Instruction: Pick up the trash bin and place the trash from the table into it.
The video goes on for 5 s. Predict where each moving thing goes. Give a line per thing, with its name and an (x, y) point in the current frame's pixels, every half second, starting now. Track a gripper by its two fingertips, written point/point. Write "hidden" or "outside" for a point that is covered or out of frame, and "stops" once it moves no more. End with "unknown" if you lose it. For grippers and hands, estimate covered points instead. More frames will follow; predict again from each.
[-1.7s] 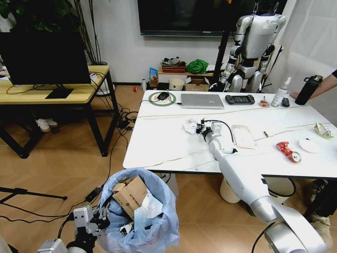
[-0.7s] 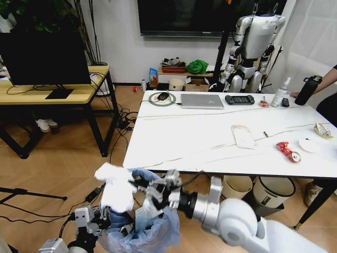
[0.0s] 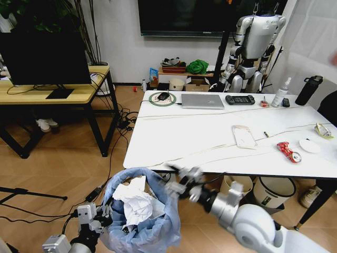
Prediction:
trash bin with blue liner: (141, 212) (143, 213) (144, 218) (144, 219) (144, 219) (144, 219) (144, 219) stops
crumpled white tissue: (135, 202) (139, 204) (140, 211) (140, 212) (139, 211) (139, 211) (139, 211) (138, 211) (138, 210) stops
crushed red can: (289, 152) (289, 152) (289, 152) (284, 152) (276, 152) (267, 152) (259, 153) (250, 153) (244, 152) stops
white rectangular tray: (244, 137) (244, 137) (244, 137) (240, 137) (233, 137) (224, 137) (217, 137) (209, 137) (204, 137) stops
small dark battery: (266, 134) (266, 134) (266, 134) (262, 135) (255, 135) (247, 135) (240, 135) (232, 135) (227, 134) stops
blue and white paper cup: hidden hidden hidden hidden hidden hidden (325, 157) (318, 157) (312, 157) stops
round white lid: (310, 146) (310, 146) (310, 146) (305, 146) (298, 147) (289, 147) (281, 147) (273, 147) (267, 146) stops
robot's left gripper: (112, 196)/(112, 196) (118, 196)/(118, 196) (119, 205)/(119, 205) (118, 205)/(118, 205) (117, 206)/(117, 206) (118, 206)/(118, 206) (117, 206)/(117, 206) (116, 207)/(116, 206) stops
robot's right gripper: (158, 173)/(149, 183) (232, 143)/(214, 148) (263, 173)/(242, 173) (261, 185)/(242, 183) (260, 182)/(241, 181) (260, 181)/(241, 179) (262, 175)/(243, 175) (262, 163)/(244, 165) (264, 159)/(246, 161) (262, 155)/(246, 156) (259, 154)/(244, 155)

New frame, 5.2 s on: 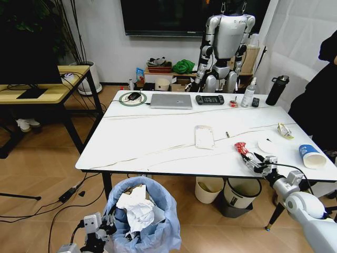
crumpled white tissue: (137, 209) (137, 208) (137, 208) (137, 208) (140, 210) (143, 212) (145, 213) (143, 214) stops
crushed red can: (244, 152) (244, 152) (221, 155) (183, 160) (153, 186) (154, 199) (164, 209) stops
robot's right gripper: (255, 154)/(243, 155) (250, 155)/(243, 155) (244, 145)/(237, 146) (197, 154)/(192, 159) (157, 192)/(153, 201) (161, 191)/(155, 205) (176, 168)/(166, 185) (212, 131)/(198, 136) (215, 136)/(199, 142) (216, 136)/(200, 142) (212, 135)/(197, 141)

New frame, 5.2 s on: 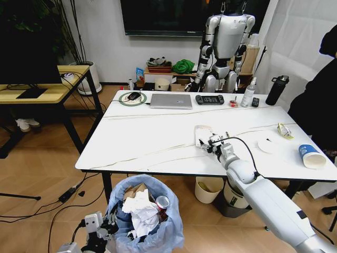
white rectangular tray: (204, 137) (197, 133) (190, 129) (183, 125) (151, 170) (138, 194) (138, 201) (139, 205) stops
robot's right gripper: (213, 136)/(201, 141) (208, 142)/(205, 143) (206, 142)/(206, 142) (195, 135)/(195, 135) (160, 189)/(159, 189) (159, 202)/(159, 202) (158, 203)/(155, 207) (160, 196)/(149, 214) (195, 150)/(177, 160) (226, 129)/(209, 133) (236, 129)/(220, 130)

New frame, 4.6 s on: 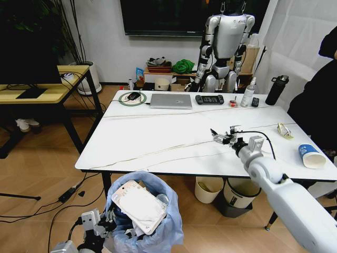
crumpled white tissue: (140, 214) (139, 214) (138, 213) (138, 213) (138, 213) (138, 213) (139, 213) (141, 214) (143, 216) (144, 218) (144, 220)
crushed red can: (162, 206) (161, 206) (161, 205) (161, 205) (161, 205) (161, 205) (161, 205) (162, 206) (164, 208) (164, 211) (164, 213)
white rectangular tray: (140, 207) (139, 207) (138, 207) (138, 207) (138, 207) (138, 207) (138, 206) (141, 207) (142, 209) (143, 211) (143, 214)
small dark battery: (227, 134) (227, 134) (227, 134) (227, 134) (220, 135) (188, 138) (151, 172) hidden hidden hidden hidden
blue and white paper cup: (312, 157) (312, 157) (312, 157) (312, 157) (312, 157) (312, 157) (312, 157) (312, 157) (312, 157) (303, 157) (293, 157)
round white lid: (267, 146) (267, 146) (267, 146) (267, 146) (267, 146) (267, 146) (267, 146) (267, 146) (267, 146) (259, 146) (250, 147)
robot's left gripper: (114, 202)/(114, 202) (113, 202)/(113, 202) (112, 202)/(112, 202) (113, 202)/(113, 202) (113, 202)/(113, 202) (113, 202)/(113, 202) (113, 201)/(113, 201) (115, 202)/(115, 202) (117, 202)/(117, 202) (118, 207)/(118, 207) (119, 208)/(119, 208)
robot's right gripper: (229, 128)/(212, 130) (236, 128)/(220, 129) (234, 136)/(221, 136) (231, 136)/(225, 137) (227, 137)/(227, 137) (193, 137)/(192, 137) (150, 184)/(150, 184) (167, 166)/(159, 173) (227, 153)/(210, 159) (257, 175)/(237, 176) (257, 180)/(237, 180)

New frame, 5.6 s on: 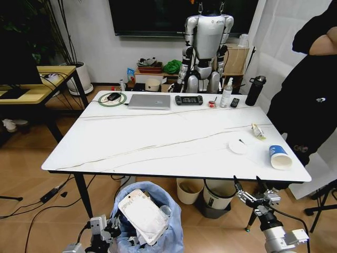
trash bin with blue liner: (147, 220) (147, 220) (147, 220) (146, 219) (142, 218) (141, 215) (142, 215) (143, 216) stops
crumpled white tissue: (144, 223) (144, 223) (144, 223) (143, 223) (139, 220) (138, 217) (139, 217) (140, 217) stops
crushed red can: (165, 217) (165, 217) (165, 217) (163, 216) (160, 213) (159, 210) (160, 210) (161, 210) stops
white rectangular tray: (144, 217) (144, 217) (144, 217) (142, 216) (138, 214) (137, 210) (138, 210) stops
blue and white paper cup: (280, 158) (264, 157) (249, 157) (244, 157) (244, 157) (244, 156) (244, 153) (232, 147) (169, 171) (147, 178) (147, 187)
round white lid: (238, 147) (223, 147) (210, 147) (205, 147) stops
robot's left gripper: (120, 209)/(120, 209) (120, 209)/(120, 209) (120, 209)/(120, 209) (119, 209)/(119, 209) (114, 208)/(114, 208) (112, 205)/(113, 205) (114, 204)/(114, 204) (115, 204)/(116, 204) stops
robot's right gripper: (256, 178)/(236, 178) (255, 176)/(236, 177) (255, 176)/(236, 177) (250, 170)/(231, 170) (243, 158)/(225, 156) (241, 152)/(230, 151) (237, 152)/(235, 152) (228, 149)/(228, 149) (164, 181)/(164, 181) (144, 185)/(144, 185) (144, 193)/(144, 193)

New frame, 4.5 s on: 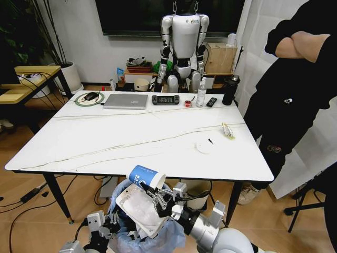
blue and white paper cup: (147, 178) (147, 187) (147, 190) stops
round white lid: (205, 147) (205, 147) (205, 147) (205, 147) (205, 147) (205, 147) (205, 147) (206, 145) (206, 144) (196, 142) (166, 141)
robot's right gripper: (144, 185)/(144, 185) (144, 193)/(144, 193) (147, 194)/(140, 199) (169, 190)/(152, 200) (191, 167)/(173, 174) (205, 144)/(189, 150) (209, 145)/(195, 151) (205, 148)/(200, 150) (203, 150)/(203, 150) (194, 147)/(194, 147) (163, 147)/(163, 147)

